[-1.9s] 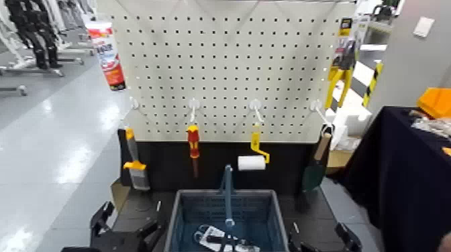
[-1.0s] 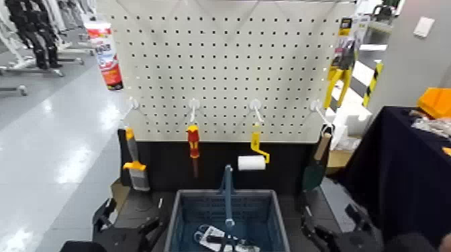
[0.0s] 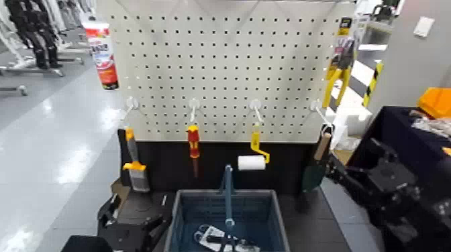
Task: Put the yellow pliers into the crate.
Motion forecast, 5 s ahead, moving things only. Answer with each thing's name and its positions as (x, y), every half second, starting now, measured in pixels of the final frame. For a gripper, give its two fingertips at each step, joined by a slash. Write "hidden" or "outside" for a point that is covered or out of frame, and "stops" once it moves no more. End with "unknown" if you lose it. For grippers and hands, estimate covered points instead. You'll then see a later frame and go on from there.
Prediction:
yellow pliers in packaging: (343, 61) (343, 61) (343, 61) (343, 61) (343, 61) (343, 61) (343, 61) (338, 57) (344, 47) (354, 41) (353, 65)
robot's left gripper: (119, 199)/(167, 201) (121, 198)/(168, 200) (123, 196)/(170, 199) (124, 195)/(171, 198) (126, 192)/(172, 195) stops
robot's right gripper: (330, 159)/(370, 145) (341, 134)/(378, 116) (348, 107)/(379, 86) (352, 88)/(379, 66) (347, 76)/(370, 53) (340, 74)/(358, 51) (334, 68)/(350, 48) (334, 54)/(340, 48) (338, 47)/(339, 45) (359, 28)/(361, 26) (370, 28)/(372, 25)

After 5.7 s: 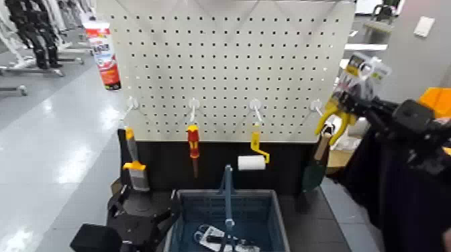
yellow pliers in packaging: (350, 97) (313, 138) (282, 172) (264, 196) (255, 206) (252, 218) (251, 232) (250, 247) stops
robot's left gripper: (129, 190)/(176, 195) (130, 190)/(177, 194) (128, 190)/(175, 194) (127, 189)/(174, 193) (128, 189)/(175, 193) (128, 189)/(175, 192) (128, 188)/(175, 192) (126, 189)/(173, 193) (119, 198)/(167, 199) (116, 217)/(164, 216) (117, 219)/(165, 219)
robot's right gripper: (344, 97)/(346, 95) (309, 135)/(311, 133) (277, 168)/(278, 167) (260, 192)/(262, 190) (251, 200)/(252, 198) (250, 206)/(251, 204) (251, 212)/(261, 200) (271, 203)/(302, 186) (289, 222)/(335, 217) (291, 240)/(340, 236) (289, 240)/(339, 235)

